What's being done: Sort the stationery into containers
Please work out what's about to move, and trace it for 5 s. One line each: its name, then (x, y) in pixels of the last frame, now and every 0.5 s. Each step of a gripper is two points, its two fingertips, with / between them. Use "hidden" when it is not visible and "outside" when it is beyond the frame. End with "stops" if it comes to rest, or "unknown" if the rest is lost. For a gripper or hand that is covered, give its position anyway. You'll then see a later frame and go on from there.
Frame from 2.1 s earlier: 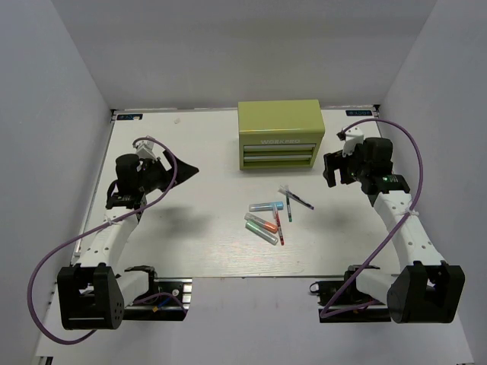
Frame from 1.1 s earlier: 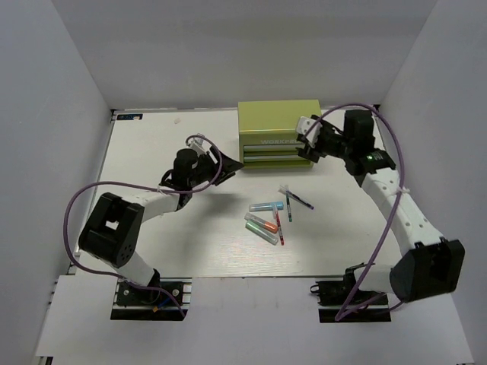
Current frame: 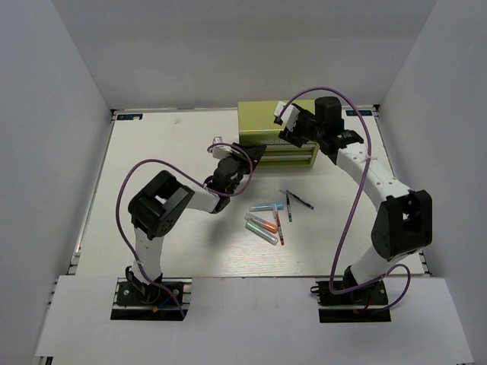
robot's left gripper: (261, 152)/(265, 146) (261, 151)/(265, 145) (264, 148)/(266, 144) (266, 145)/(267, 144) (266, 146)/(267, 145) (264, 157)/(264, 156) (262, 167)/(264, 165) (265, 161)/(270, 157) (268, 157)/(274, 152) (269, 148)/(275, 144) (267, 146)/(271, 142)

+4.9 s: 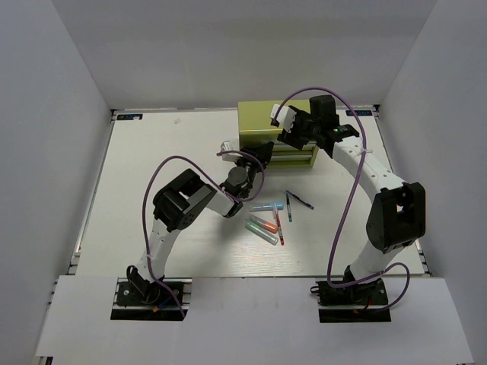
robot's left gripper: (267, 146)/(271, 142) (266, 147)/(270, 143) (263, 150)/(267, 145) (263, 148)/(268, 144) (268, 144)/(270, 142) (269, 144)/(270, 143) (268, 146)/(269, 145) (261, 152)/(261, 152) (258, 160)/(264, 155) (260, 159)/(268, 153) (260, 158)/(270, 151)

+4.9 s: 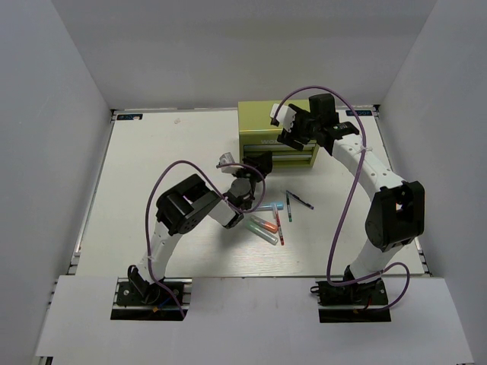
robot's left gripper: (260, 158)/(270, 151) (258, 153)/(268, 146) (257, 150)/(264, 143) (259, 151)/(265, 146) (263, 151)/(268, 145) (265, 150)/(270, 145) (261, 149)/(266, 144) (258, 150)/(264, 144) (269, 145)/(273, 139) stops

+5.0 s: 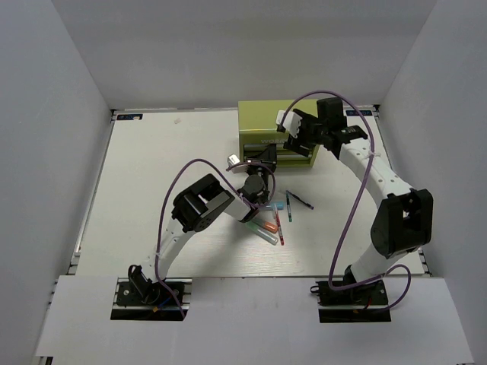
green drawer with silver handle: (279, 145) (279, 146) (279, 147) (279, 150) (279, 150) (279, 149) (279, 152) (279, 155) stops
robot's left gripper: (272, 144)/(272, 143) (271, 145)/(272, 144) (271, 146)/(272, 145) (271, 151)/(271, 150) (271, 152)/(271, 151) (270, 153)/(271, 152) (272, 159)/(272, 158) (274, 167)/(274, 166) (268, 181)/(276, 171) (256, 192)/(265, 185) (223, 186)/(244, 187)
robot's right gripper: (290, 146)/(296, 126) (290, 152)/(294, 129) (290, 149)/(293, 127) (289, 145)/(293, 122) (288, 143)/(291, 121) (291, 139)/(295, 120) (291, 139)/(296, 120) (291, 139)/(297, 120) (293, 144)/(299, 121) (307, 154)/(312, 139) (296, 214)/(300, 199)

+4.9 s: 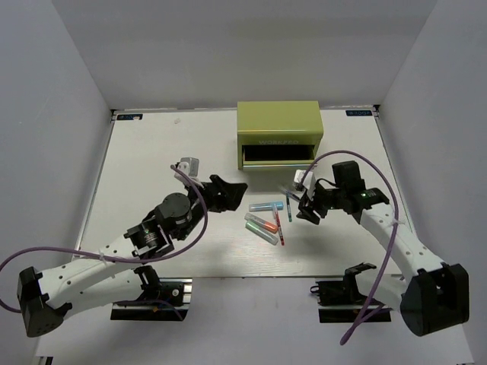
dark blue pen: (297, 198) (297, 198) (296, 199) (292, 197) (294, 168) (291, 156) (286, 158) (285, 159) (285, 159) (285, 159) hidden
robot's left gripper: (225, 183)/(245, 184) (209, 211)/(229, 210) (211, 216)/(232, 215) (221, 215)/(243, 215) (246, 210)/(268, 212) (251, 215)/(274, 215) (252, 217)/(275, 216) (275, 225)/(289, 224) (273, 222)/(286, 221) (274, 224)/(275, 224) (276, 193)/(277, 194)
robot's right gripper: (296, 215)/(301, 199) (299, 206)/(306, 194) (297, 209)/(304, 198) (298, 205)/(299, 204) (303, 174)/(304, 172) (302, 150)/(303, 148) (300, 149)/(301, 141) (314, 150)/(314, 150) (325, 169)/(325, 168) (320, 179)/(331, 171) (316, 188)/(327, 178)

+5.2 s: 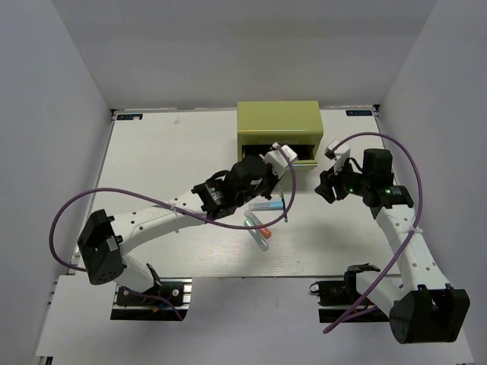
green pen: (284, 205) (284, 205) (284, 205) (284, 205) (284, 205) (284, 205) (284, 204) (282, 204) (281, 205) (280, 198) (273, 171)
blue highlighter: (266, 206) (266, 206) (266, 206) (266, 206) (266, 206) (266, 206) (266, 206) (265, 205) (259, 206) (253, 208) (253, 208)
robot's left gripper: (278, 174)/(279, 175) (285, 137)/(286, 138) (280, 136)/(283, 140) (270, 125)/(282, 142) (213, 173)/(236, 177) (202, 208)/(223, 202) (202, 211)/(223, 204) (203, 212)/(224, 205) (204, 211)/(225, 204) (206, 213)/(226, 207) (217, 219)/(236, 211)
robot's right gripper: (315, 189)/(326, 179) (316, 191)/(325, 180) (315, 196)/(325, 184) (312, 198)/(321, 186) (289, 208)/(298, 197) (281, 209)/(295, 196) (280, 206)/(291, 195) (281, 214)/(287, 208) (286, 213)/(287, 212) (294, 213)/(295, 211) (288, 166)/(288, 164)

